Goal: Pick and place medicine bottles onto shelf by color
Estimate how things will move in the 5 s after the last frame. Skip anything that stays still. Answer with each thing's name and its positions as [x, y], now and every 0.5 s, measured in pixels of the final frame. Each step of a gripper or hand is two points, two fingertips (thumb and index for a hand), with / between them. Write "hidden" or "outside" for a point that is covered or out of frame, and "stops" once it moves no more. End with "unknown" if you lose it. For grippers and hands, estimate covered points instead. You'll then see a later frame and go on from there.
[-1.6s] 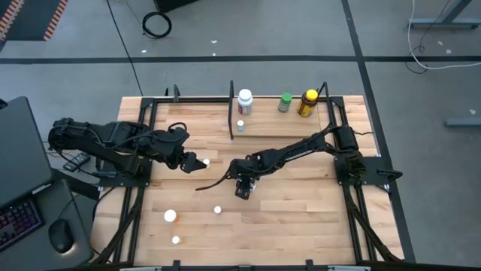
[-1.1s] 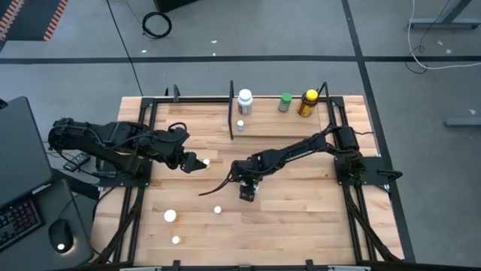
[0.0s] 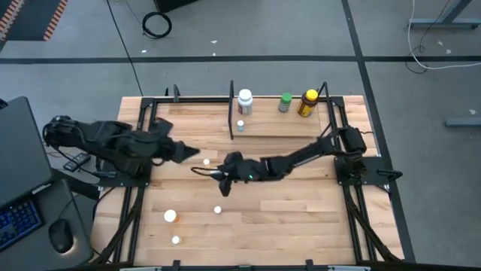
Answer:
robot's left gripper: [191, 149]/[200, 151] [186, 133]/[195, 136] [200, 141]/[213, 146] [205, 148]/[218, 154] [207, 150]/[218, 155] [201, 148]/[207, 151] [199, 157]/[202, 163] [198, 160]/[201, 167] stops
robot's right gripper: [211, 175]/[214, 169] [230, 179]/[235, 173] [239, 187]/[243, 180] [240, 195]/[245, 186] [239, 188]/[246, 177] [239, 184]/[245, 174] [252, 196]/[255, 183] [247, 201]/[252, 188] [245, 200]/[252, 188] [248, 200]/[255, 189] [249, 201]/[255, 193]

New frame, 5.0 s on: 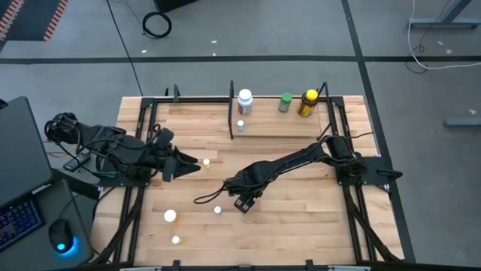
small white bottle with blue label: hidden hidden hidden hidden hidden hidden hidden hidden [266, 142] [262, 127] hidden
robot's right gripper: [249, 201]/[255, 193] [248, 202]/[254, 194] [250, 201]/[255, 194] [245, 202]/[252, 194] [243, 199]/[249, 192] [245, 197]/[249, 192] [254, 192]/[259, 187] [251, 169]/[256, 164] [261, 147]/[266, 143] [259, 128]/[266, 125] [260, 112]/[266, 109]

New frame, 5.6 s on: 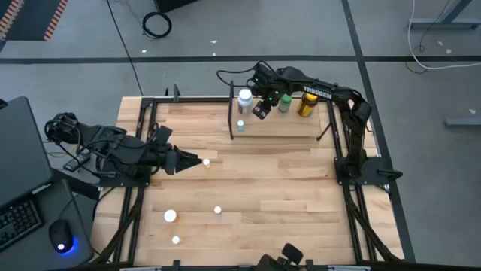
human hand: outside [288, 266]/[298, 257] [284, 260]/[294, 248] [286, 255]/[297, 244] [291, 254]/[303, 242] [291, 254]/[304, 244] [290, 254]/[302, 243] [290, 255]/[303, 245] [291, 256]/[303, 246] outside outside
robot's left gripper: [198, 157]/[202, 161] [199, 154]/[203, 155] [198, 150]/[202, 151] [198, 148]/[202, 148] [199, 142]/[204, 141] [202, 144]/[208, 143] [205, 146]/[211, 145] [206, 149]/[212, 148] [206, 151]/[213, 150] [206, 152]/[213, 152] [207, 157]/[213, 161]

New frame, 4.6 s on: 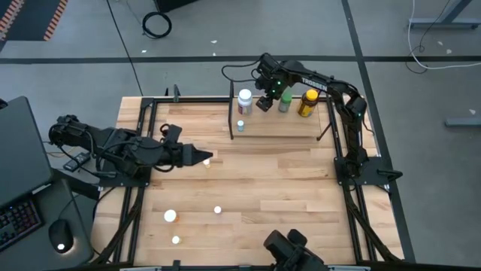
robot's left gripper: [207, 155]/[213, 155] [207, 156]/[213, 162] [206, 155]/[212, 163] [207, 156]/[212, 166] [207, 156]/[212, 166] [208, 153]/[213, 161] [200, 155]/[207, 163] [197, 164]/[205, 176] [197, 156]/[206, 167] [201, 159]/[210, 170] [205, 160]/[212, 169]
robot's right gripper: [263, 107]/[269, 100] [266, 105]/[272, 100] [260, 112]/[268, 107] [247, 126]/[253, 120] [245, 137]/[249, 129] [249, 148]/[253, 139] [268, 174]/[274, 164] [285, 193]/[292, 182] [304, 217]/[313, 208] [313, 223]/[322, 214] [313, 222]/[323, 214]

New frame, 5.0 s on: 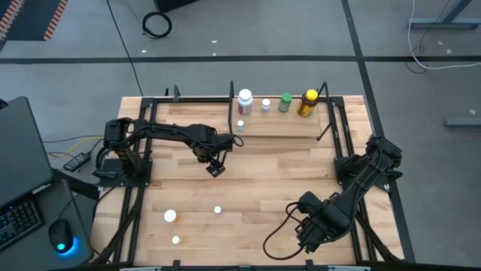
robot's left gripper: [205, 160]/[212, 169] [203, 159]/[210, 168] [200, 162]/[206, 170] [204, 162]/[209, 170] [204, 162]/[209, 169] [206, 163]/[209, 168] [203, 164]/[206, 169] [225, 153]/[228, 158] [240, 141]/[242, 147] [249, 137]/[251, 142] [252, 130]/[254, 135]

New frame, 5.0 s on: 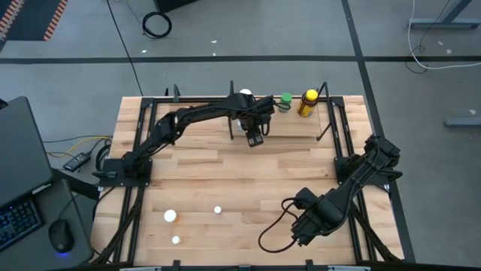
robot's left gripper: [252, 130]/[254, 135] [253, 123]/[255, 128] [252, 120]/[254, 126] [250, 124]/[252, 130] [250, 124]/[252, 130] [250, 124]/[252, 130] [249, 122]/[251, 129] [248, 119]/[251, 128] [249, 114]/[252, 123] [253, 111]/[257, 122] [243, 110]/[249, 120]
robot's right gripper: [311, 219]/[321, 211] [312, 221]/[322, 212] [312, 221]/[322, 212] [313, 221]/[322, 212] [313, 220]/[322, 212] [313, 220]/[322, 212] [313, 220]/[323, 212] [313, 220]/[323, 212] [313, 220]/[323, 212] [310, 218]/[320, 209] [284, 194]/[293, 185]

